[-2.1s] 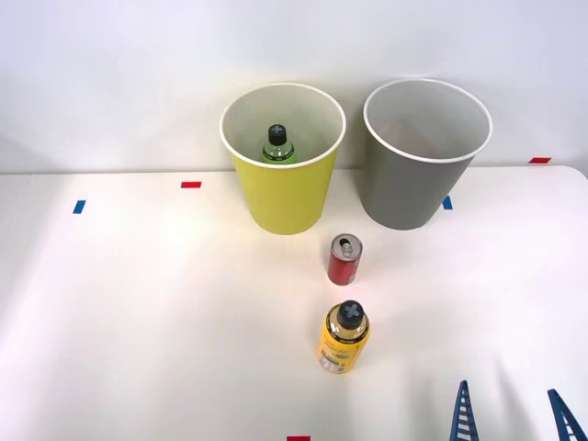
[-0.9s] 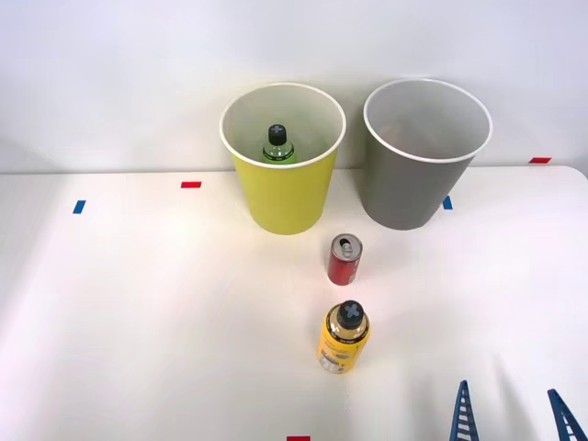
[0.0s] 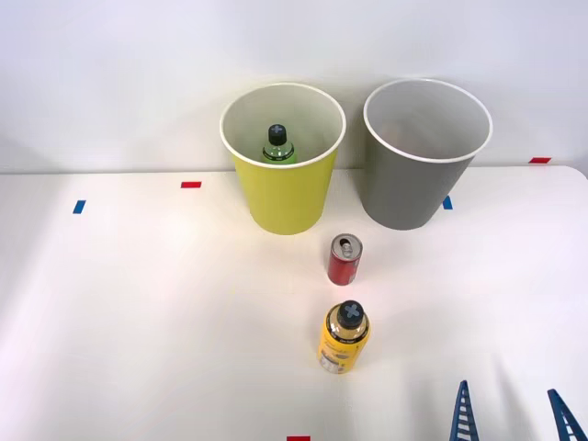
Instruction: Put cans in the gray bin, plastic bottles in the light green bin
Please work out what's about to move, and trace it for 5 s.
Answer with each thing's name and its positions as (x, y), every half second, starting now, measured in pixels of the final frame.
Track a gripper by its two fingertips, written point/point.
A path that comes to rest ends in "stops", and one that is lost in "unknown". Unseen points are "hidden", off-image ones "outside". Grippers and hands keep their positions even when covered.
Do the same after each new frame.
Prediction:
robot's right gripper: (468, 386)/(549, 394) (467, 387)/(548, 395) (437, 375)/(507, 365) (434, 371)/(493, 349) (436, 383)/(485, 345) (409, 400)/(448, 355) (369, 387)/(405, 338) (345, 377)/(380, 324) (325, 355)/(361, 307) (307, 341)/(345, 296) (315, 328)/(334, 307)

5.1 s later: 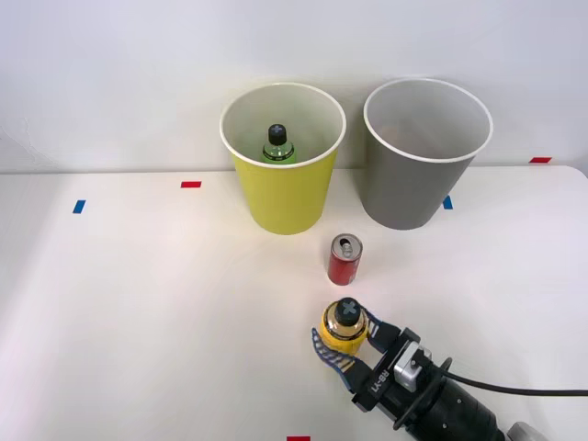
yellow-labeled plastic bottle: (343, 334) (348, 331) (346, 305) (324, 219) (302, 133) (278, 72) (254, 28) (264, 31) (267, 28) (265, 30) (241, 92)
robot's right gripper: (317, 326)/(331, 309) (325, 320)/(333, 311) (324, 292)/(333, 282) (308, 229)/(318, 222) (281, 122)/(293, 118) (264, 29)/(277, 30) outside (247, 7)/(260, 8) (254, 8)/(266, 7) (250, 5)/(268, 4) (218, 2)/(288, 1)

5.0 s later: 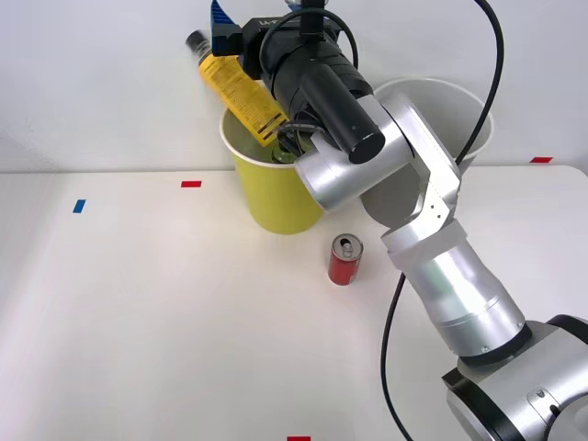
yellow-labeled plastic bottle: (241, 92) (268, 131) (295, 170) (297, 167) (298, 164) stops
green-labeled plastic bottle: (286, 174) (281, 162) (276, 151) (274, 155) (272, 159) stops
robot's right gripper: (218, 2)/(288, 1) (218, 1)/(288, 1) outside (261, 17)/(327, 20) (340, 106)/(402, 105) (388, 185)/(449, 185) (408, 209)/(470, 211) (425, 230)/(490, 231) (407, 266)/(472, 253) (393, 314)/(455, 297) (405, 331)/(465, 316)

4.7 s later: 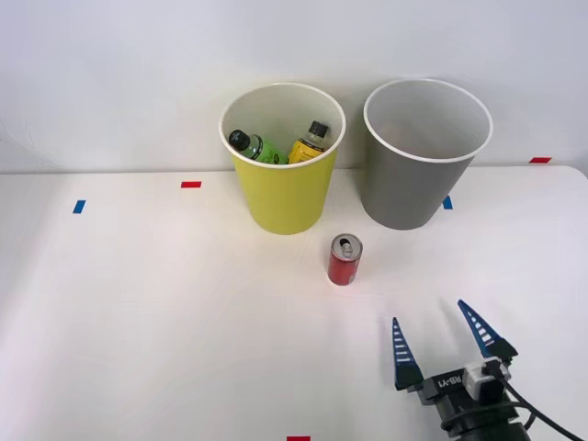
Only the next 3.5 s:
robot's right gripper: (398, 321)/(459, 305) (409, 342)/(470, 329) (420, 356)/(480, 348) (424, 360)/(494, 354) (424, 372)/(495, 365) stops

